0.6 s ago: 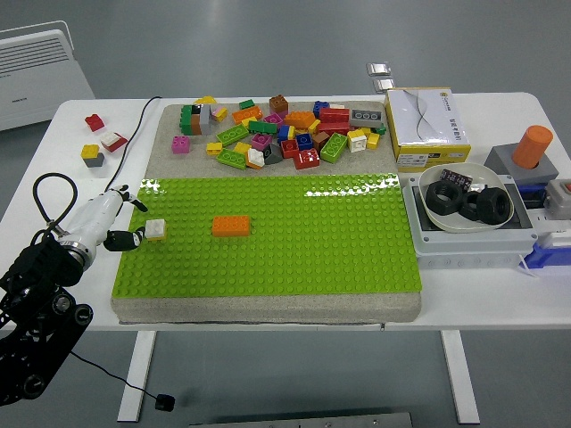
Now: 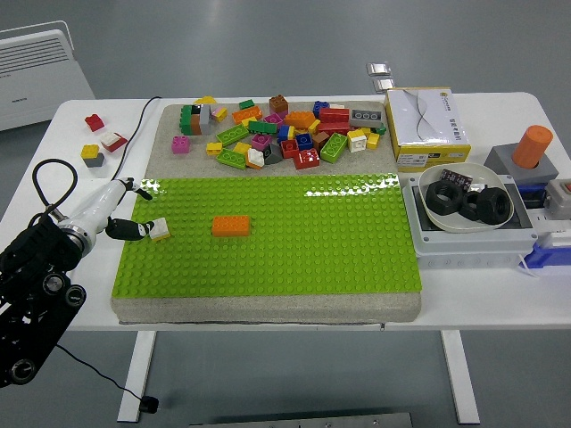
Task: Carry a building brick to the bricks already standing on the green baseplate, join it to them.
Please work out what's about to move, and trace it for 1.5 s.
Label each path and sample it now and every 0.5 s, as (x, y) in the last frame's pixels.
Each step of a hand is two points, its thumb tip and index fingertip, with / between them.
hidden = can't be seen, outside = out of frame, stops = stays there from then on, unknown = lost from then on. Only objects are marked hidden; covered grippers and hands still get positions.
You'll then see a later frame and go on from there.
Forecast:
white and black robot hand: (153, 224)/(152, 199) (160, 235)/(155, 204) (163, 240)/(156, 210) (166, 239)/(160, 215)

